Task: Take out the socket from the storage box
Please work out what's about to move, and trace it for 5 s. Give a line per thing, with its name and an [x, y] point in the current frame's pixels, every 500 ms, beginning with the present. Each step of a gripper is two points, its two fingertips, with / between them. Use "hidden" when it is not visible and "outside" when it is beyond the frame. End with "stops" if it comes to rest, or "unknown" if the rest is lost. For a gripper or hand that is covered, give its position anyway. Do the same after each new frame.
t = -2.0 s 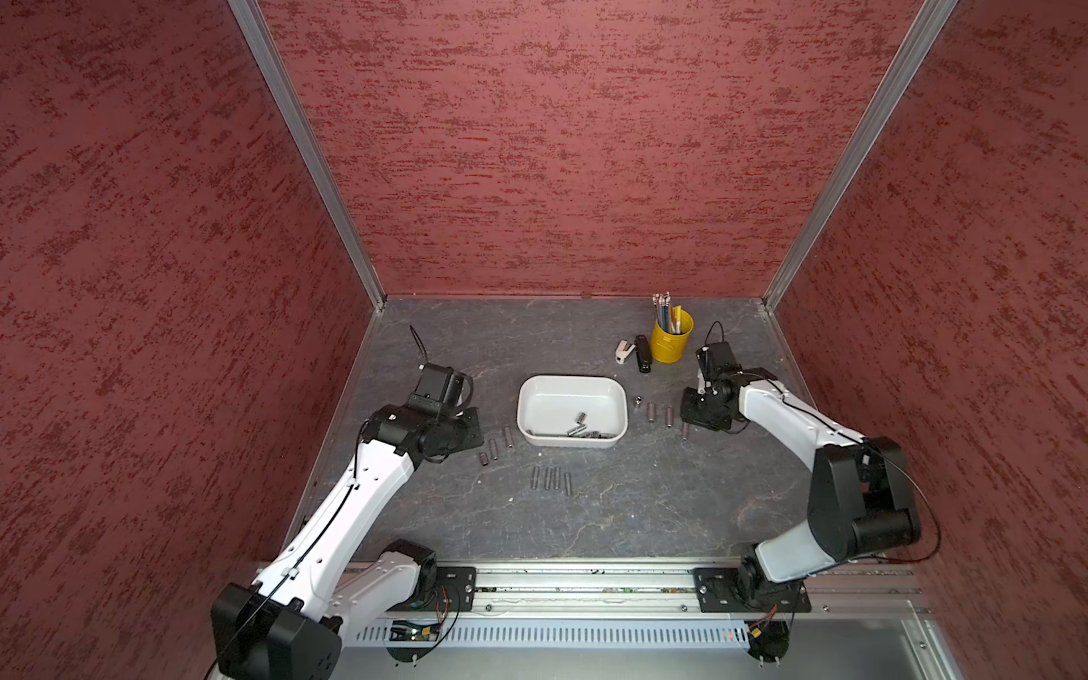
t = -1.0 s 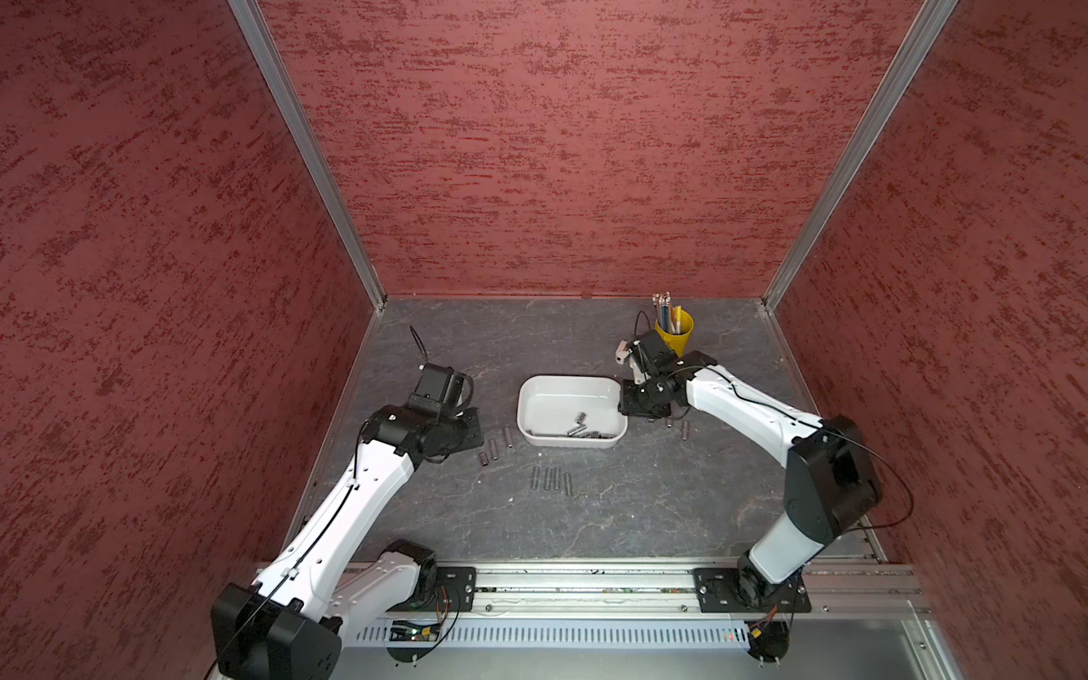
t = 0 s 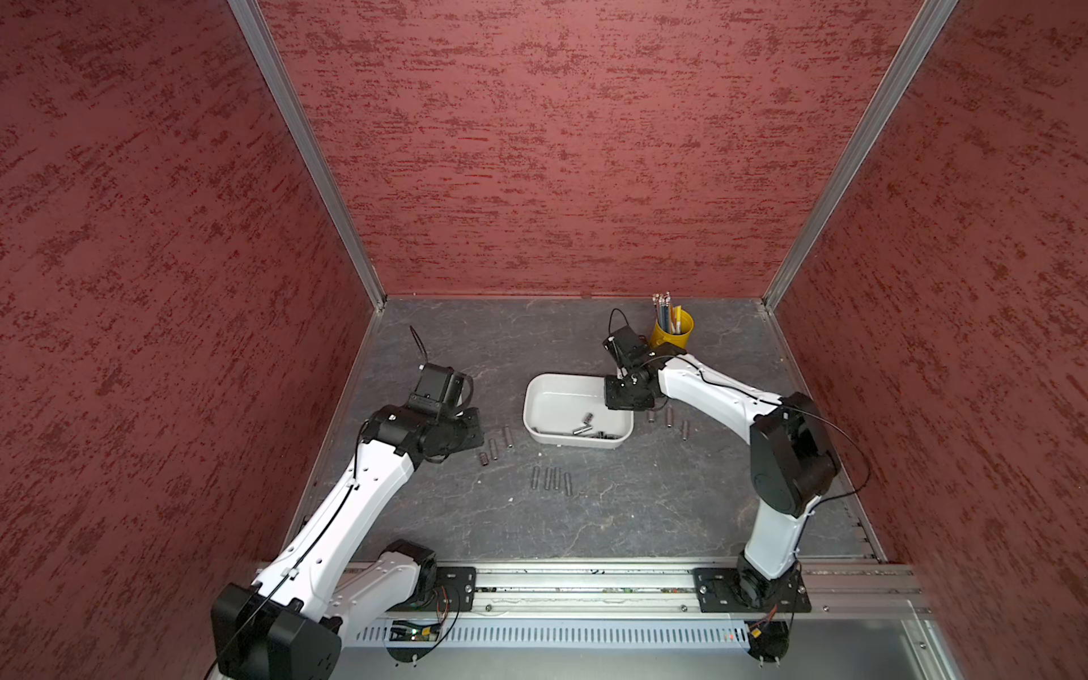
short chrome socket: [588, 418] [589, 418] [590, 417] [590, 416] [589, 417] [587, 417] [601, 410] [588, 402] [586, 398] stops
short chrome socket: [600, 433] [600, 433] [600, 433] [600, 433] [600, 433] [592, 430] [559, 405] [547, 406] [546, 402] stops
short chrome socket: [537, 430] [538, 430] [539, 429] [539, 428] [538, 429] [537, 427] [553, 408] [532, 408] stops
long thin metal socket: [583, 430] [583, 430] [585, 430] [585, 430] [584, 430] [580, 428] [569, 415] [562, 402] [561, 398] stops
robot's right gripper: [610, 403]/[623, 404] [618, 402]/[630, 402] [617, 407]/[629, 407] [629, 399]/[641, 400] [628, 414]/[635, 414] [622, 413]/[624, 413] [623, 408]/[625, 408] [621, 413]/[623, 413] [619, 406]/[621, 406] stops

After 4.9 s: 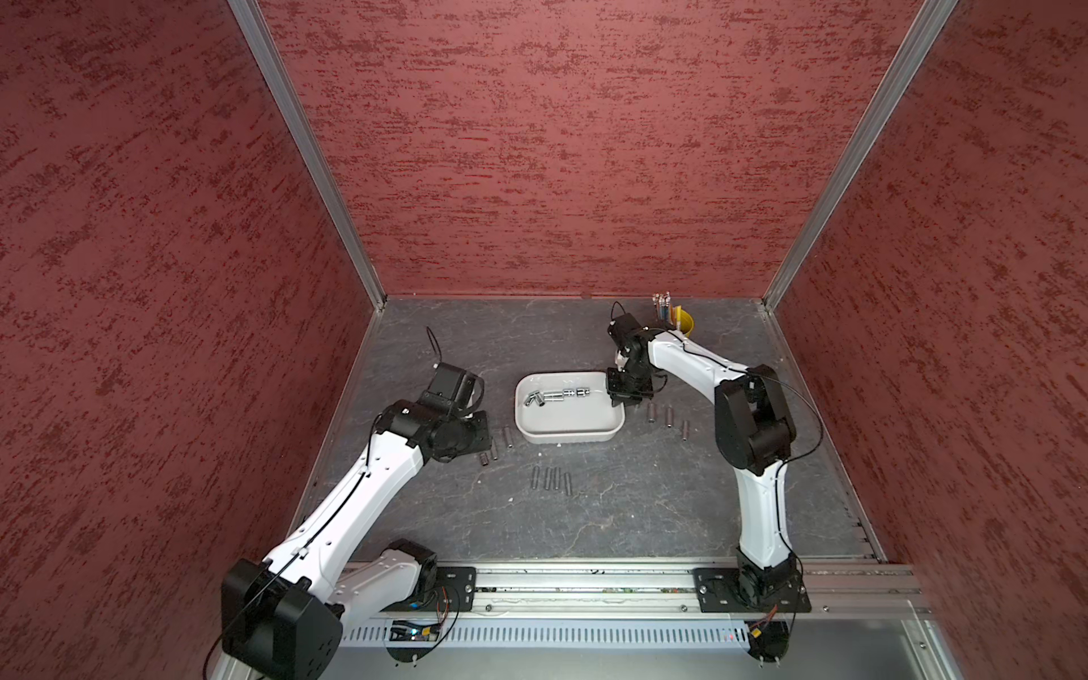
short chrome socket: [583, 391] [583, 396] [579, 396] [572, 400] [566, 408] [565, 407] hidden hidden hidden hidden hidden
robot's right gripper: [614, 404]/[620, 405] [612, 391]/[624, 393] [584, 391]/[604, 389] [576, 396]/[596, 395] [576, 397]/[591, 397] [577, 394]/[588, 394] [616, 370]/[627, 370] [700, 430]/[712, 433] [695, 436]/[707, 440] stops

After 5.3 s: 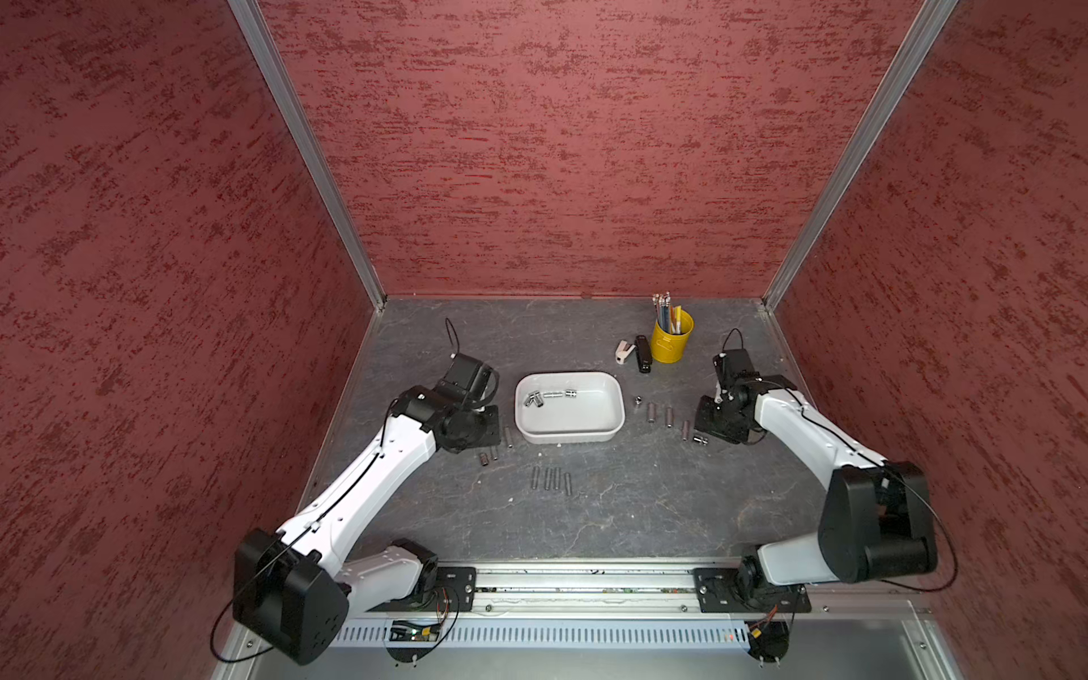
robot's left gripper: [483, 435]/[501, 433] [554, 393]/[575, 394] [564, 393]/[583, 394] [565, 397]/[582, 397] [567, 394]/[577, 394] [563, 378]/[569, 378] [526, 407]/[539, 407] [531, 403]/[543, 402] [532, 402]/[544, 401] [535, 401]/[543, 401] [513, 399]/[521, 397]

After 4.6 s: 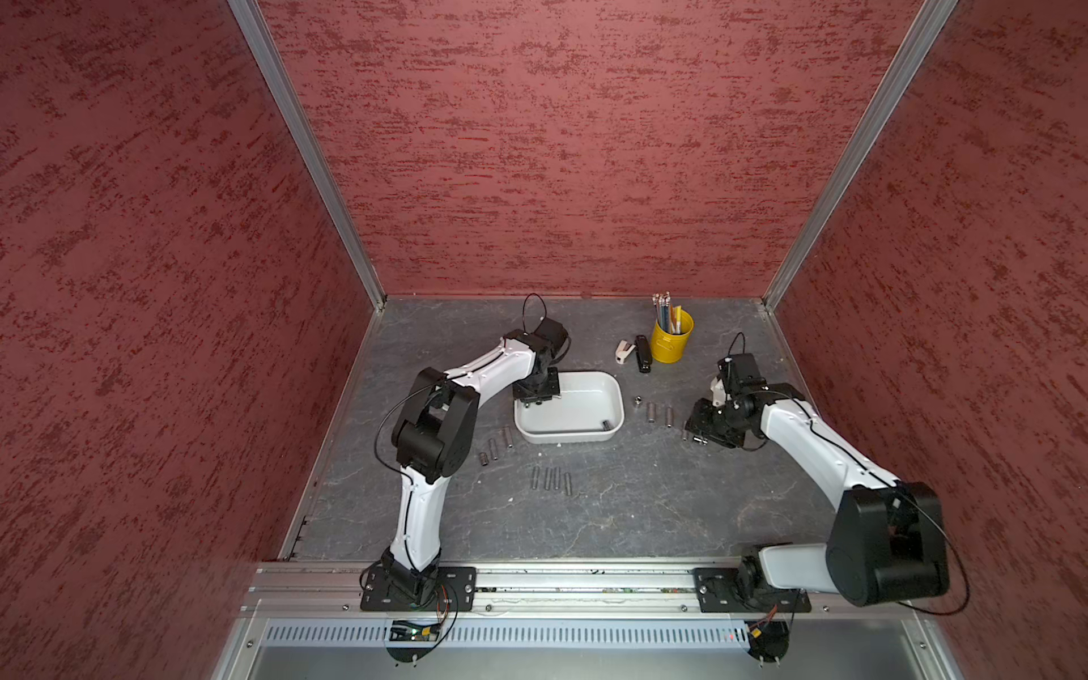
short chrome socket: [537, 399] hidden hidden hidden hidden hidden [468, 467] stops
robot's left gripper: [535, 398]/[543, 397] [500, 413]/[509, 412] [466, 457]/[475, 454] [463, 469]/[472, 465] [466, 471]/[474, 467] [465, 470]/[480, 464] [460, 461]/[477, 453] [463, 436]/[481, 429] stops
robot's right gripper: [685, 427]/[705, 435] [685, 427]/[704, 435] [685, 427]/[704, 435] [685, 426]/[704, 434] [685, 427]/[704, 436] [685, 428]/[704, 436] [684, 427]/[703, 435] [603, 393]/[619, 391] [547, 400]/[560, 392] stops

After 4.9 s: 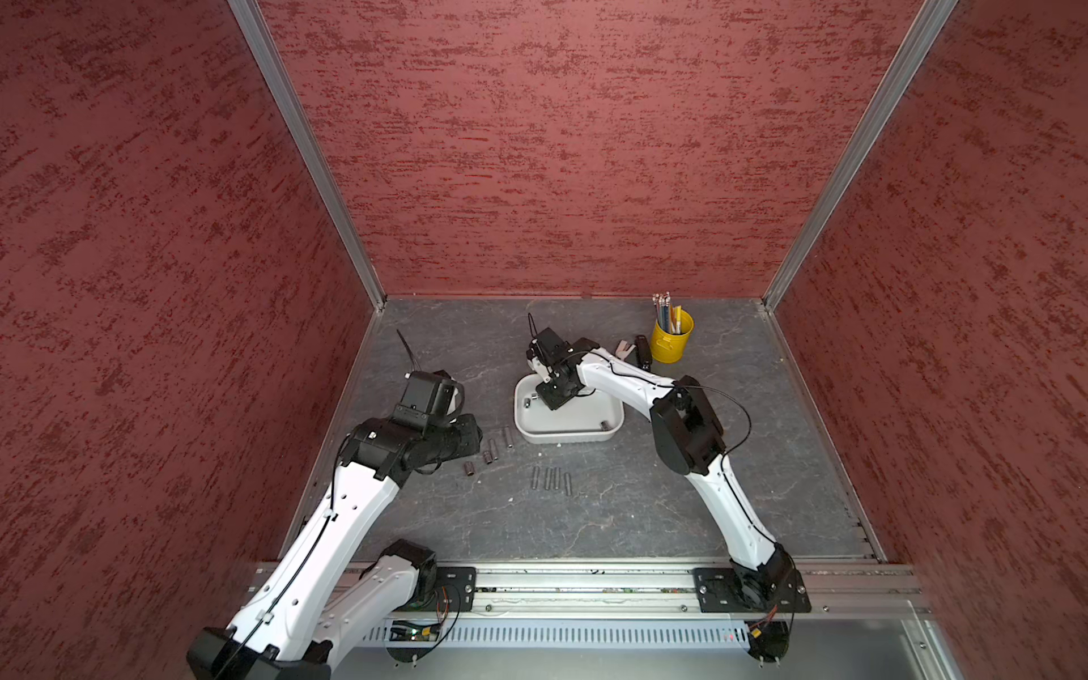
robot's left gripper: [462, 439]/[481, 435] [462, 440]/[481, 435] [463, 440]/[482, 436] [463, 439]/[482, 435] [463, 440]/[482, 435] [463, 440]/[483, 435] [465, 440]/[484, 436] [536, 398]/[553, 402] stops
robot's right gripper: [552, 401]/[557, 397] [559, 391]/[562, 390] [601, 431]/[605, 431] [581, 490]/[585, 490] [576, 489]/[583, 489] [574, 488]/[587, 488] [574, 484]/[591, 483] [593, 448]/[611, 448] [605, 454]/[623, 455] stops

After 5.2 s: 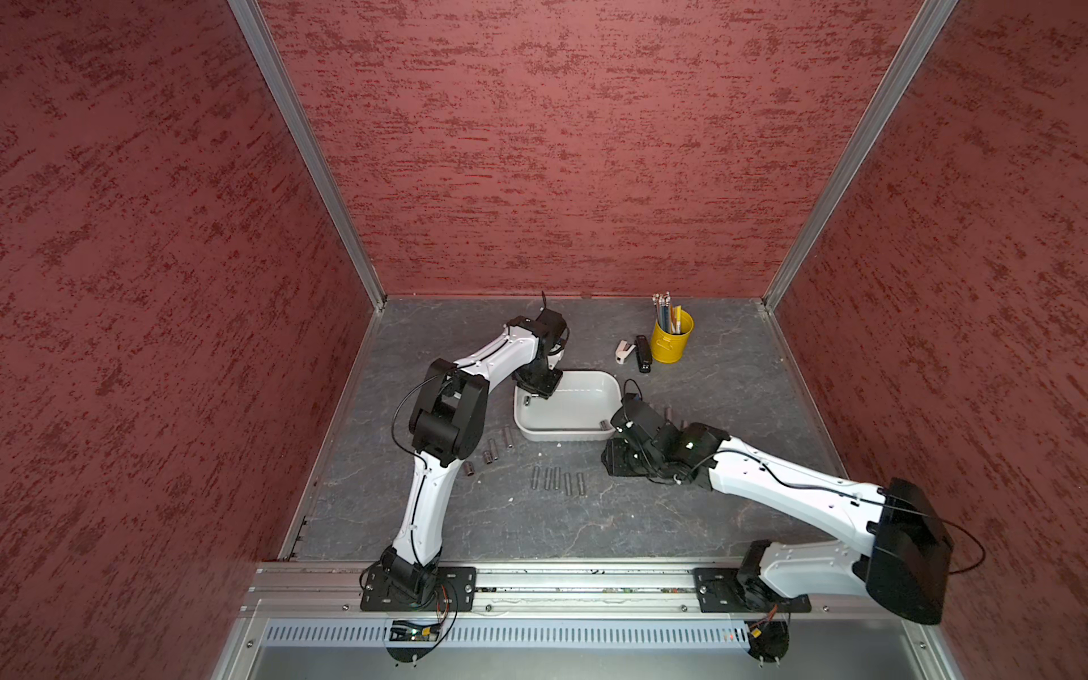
short chrome socket: [527, 401] [527, 398] [536, 403] [541, 401] hidden hidden hidden hidden [452, 481] stops
robot's left gripper: [534, 391]/[547, 397] [533, 391]/[546, 396] [539, 395]/[546, 397] [539, 391]/[545, 392] [483, 421]/[491, 420] [453, 477]/[460, 474] [448, 483]/[460, 477] [448, 479]/[461, 472] [448, 458]/[463, 450] [445, 438]/[461, 432] [441, 439]/[458, 433]
robot's right gripper: [603, 459]/[621, 459] [602, 461]/[620, 461] [601, 462]/[619, 462] [601, 462]/[619, 462] [601, 462]/[619, 461] [599, 463]/[617, 462] [599, 463]/[617, 462] [599, 463]/[617, 462] [579, 439]/[598, 436] [535, 403]/[553, 399] [537, 410]/[552, 405]

